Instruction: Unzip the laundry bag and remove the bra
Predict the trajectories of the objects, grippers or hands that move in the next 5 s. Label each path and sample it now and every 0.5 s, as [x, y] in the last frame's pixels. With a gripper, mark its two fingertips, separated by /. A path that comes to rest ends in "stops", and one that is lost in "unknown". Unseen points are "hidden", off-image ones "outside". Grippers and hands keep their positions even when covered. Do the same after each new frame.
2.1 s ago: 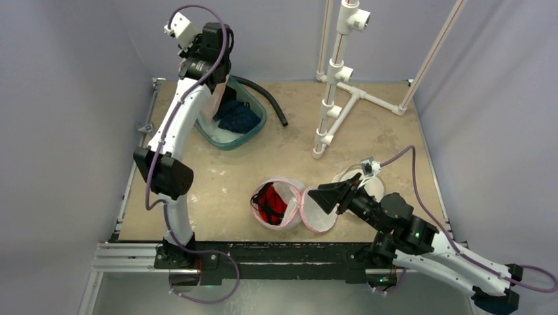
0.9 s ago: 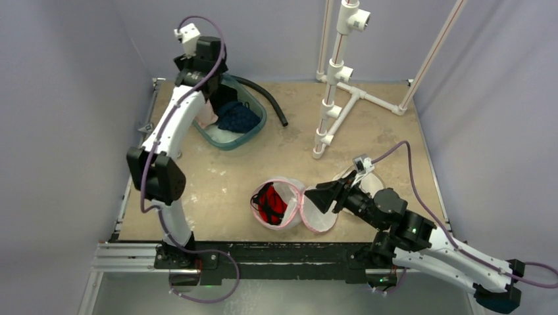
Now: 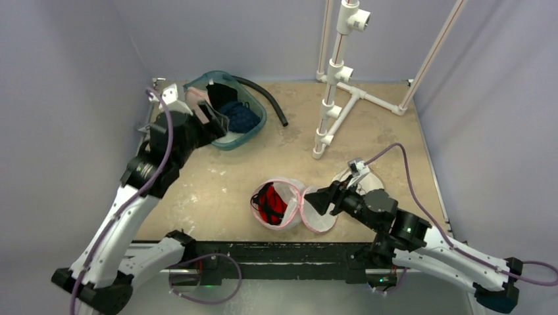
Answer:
red bra with black straps: [269, 204] [269, 204] [269, 204] [269, 204] [270, 204] [273, 202] [277, 200] [278, 200] [279, 200] [285, 191] [282, 173]
robot's left gripper: [206, 128]/[228, 119] [235, 186]/[258, 187] [255, 201]/[275, 204] [256, 202]/[273, 205] [261, 200]/[276, 203] [266, 203]/[270, 204] [274, 194]/[276, 194] [273, 195]/[275, 195] [271, 203]/[272, 204] [274, 189]/[275, 190] [272, 176]/[273, 176]
robot's right gripper: [305, 195]/[316, 190] [289, 202]/[302, 199] [289, 198]/[301, 196] [290, 197]/[300, 196] [292, 197]/[301, 196] [292, 197]/[302, 195] [293, 199]/[306, 197] [298, 197]/[302, 196] [304, 189]/[304, 189] [306, 190]/[307, 190] [307, 190]/[317, 189]

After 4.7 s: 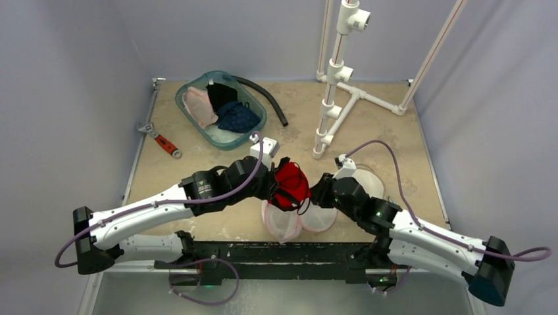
red bra with black straps: [289, 185] [278, 164] [260, 128] [259, 119] [264, 134] [266, 147] [266, 150] [268, 152] [284, 155] [294, 158] [289, 164]
robot's left gripper: [276, 183]/[278, 184] [264, 166]/[265, 167] [245, 129]/[246, 129] [245, 119]/[246, 118] [249, 138]/[250, 138] [252, 149]/[253, 149] [252, 152]/[253, 152] [247, 155]/[255, 158] [232, 151]/[249, 156] [254, 166]/[261, 172] [265, 179]/[262, 192]
robot's right gripper: [307, 191]/[312, 191] [308, 183]/[319, 182] [304, 187]/[315, 183] [304, 184]/[315, 180] [295, 171]/[303, 166] [287, 163]/[293, 161] [282, 158]/[285, 157] [283, 156]/[283, 156] [296, 153]/[296, 153] [306, 157]/[306, 157] [294, 164]/[294, 164]

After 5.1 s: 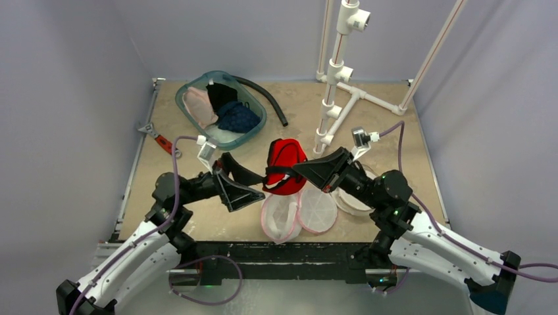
red bra with black straps: [286, 166] [284, 167] [283, 171] [276, 167] [258, 154] [239, 142] [238, 132] [238, 142] [235, 142] stops
robot's left gripper: [265, 178]/[264, 193] [262, 173]/[264, 192] [265, 178]/[265, 196] [263, 179]/[267, 197] [267, 185]/[267, 186] [242, 155]/[243, 156] [244, 118]/[245, 118] [243, 127]/[244, 127] [235, 126]/[235, 125] stops
robot's right gripper: [294, 164]/[294, 164] [295, 163]/[295, 163] [293, 165]/[293, 165] [291, 162]/[291, 162] [290, 162]/[289, 161] [309, 171]/[317, 159] [300, 174]/[312, 164] [293, 159]/[304, 149] [267, 157]/[286, 142] [244, 150]/[265, 134] [253, 138]/[254, 137]

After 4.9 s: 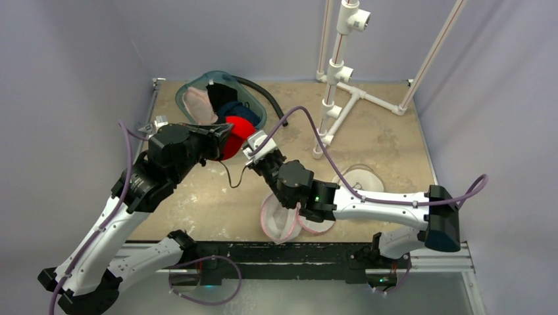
red bra with black straps: [233, 140] [242, 141] [276, 161] [279, 161] [273, 160] [266, 159] [265, 160] [258, 158] [244, 149] [230, 140] [209, 130]
robot's left gripper: [232, 126]/[232, 124] [222, 135]/[228, 113] [242, 144]/[257, 151] [259, 160]/[266, 165] [263, 160]/[271, 164] [261, 160]/[269, 164] [262, 154]/[266, 159] [265, 156]/[267, 159] [257, 148]/[258, 149] [236, 129]/[237, 129] [193, 108]/[194, 108]
robot's right gripper: [251, 139]/[254, 137] [268, 130]/[268, 130] [286, 130]/[286, 130] [288, 131]/[288, 131] [284, 134]/[284, 134] [283, 131]/[283, 131] [279, 134]/[279, 134] [276, 133]/[276, 133] [267, 147]/[296, 126] [296, 159]/[320, 134] [297, 178]/[318, 157]

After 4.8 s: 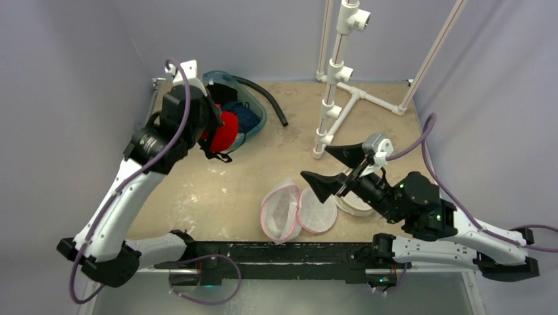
red bra with black straps: [219, 131] [191, 126] [190, 114] [219, 67] [223, 62] [219, 72] [227, 92] [237, 114] [238, 115] [237, 112] [230, 108]
robot's left gripper: [217, 109]/[218, 109] [185, 110]/[186, 109] [192, 92]/[193, 91] [219, 35]/[219, 34] [230, 109]/[230, 109] [225, 60]/[226, 60] [229, 118]/[231, 117] [215, 120]/[230, 112] [215, 120]/[226, 109] [221, 106]/[221, 106] [210, 81]/[211, 81]
robot's right gripper: [301, 170]/[323, 147] [301, 183]/[321, 163] [309, 183]/[328, 164] [303, 184]/[323, 166] [307, 184]/[327, 168] [300, 186]/[321, 170] [299, 186]/[320, 170] stops

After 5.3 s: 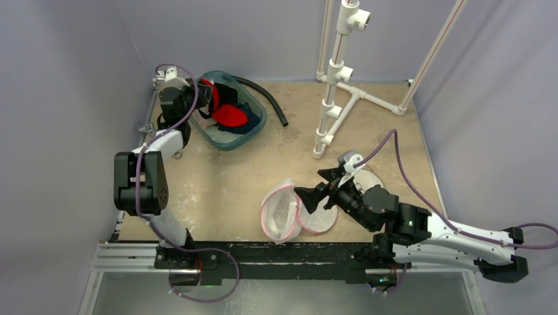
red bra with black straps: [222, 106] [216, 111] stops
robot's left gripper: [208, 88]/[211, 87] [180, 101]/[196, 92] [170, 107]/[186, 95] [193, 123]/[203, 113] [194, 116]/[200, 110] [197, 103]/[203, 98] [197, 104]/[209, 94] [173, 94]/[190, 81] [187, 101]/[206, 92] [217, 124]/[234, 117] [194, 131]/[211, 121]
robot's right gripper: [294, 187]/[316, 171] [293, 189]/[315, 172] [293, 189]/[315, 172] [293, 188]/[315, 172] [293, 189]/[314, 172] [292, 189]/[314, 172] [292, 189]/[314, 173] [292, 189]/[313, 173] [287, 187]/[310, 172] [287, 168]/[312, 160] [240, 146]/[262, 140]

